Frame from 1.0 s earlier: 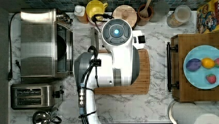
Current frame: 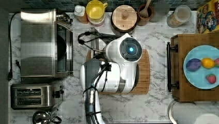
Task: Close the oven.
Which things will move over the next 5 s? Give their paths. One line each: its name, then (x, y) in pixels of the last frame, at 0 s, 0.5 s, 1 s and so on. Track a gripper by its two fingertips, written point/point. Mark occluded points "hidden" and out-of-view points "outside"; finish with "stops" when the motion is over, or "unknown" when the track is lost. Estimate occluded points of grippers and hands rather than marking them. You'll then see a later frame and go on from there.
glass oven door with metal handle: (85, 51) (85, 51) (85, 51) (85, 51) (85, 51) (85, 51) (85, 51) (85, 51) (85, 51) (82, 51) (79, 51)
gripper: (107, 54)/(104, 53) (101, 53)/(98, 53) (115, 53)/(112, 52) (115, 55)/(113, 54) (106, 51)/(104, 51) (101, 51)/(99, 51) (100, 51)/(98, 51) (99, 51)/(97, 50) (99, 51)/(97, 50) (97, 49)/(95, 49) (95, 47)/(92, 47)

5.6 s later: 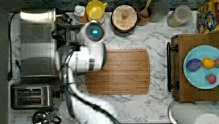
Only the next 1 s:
glass oven door with metal handle: (76, 50) (66, 51) (61, 51)
gripper: (83, 43)/(80, 43) (56, 46)/(53, 47) (54, 43)/(51, 43)

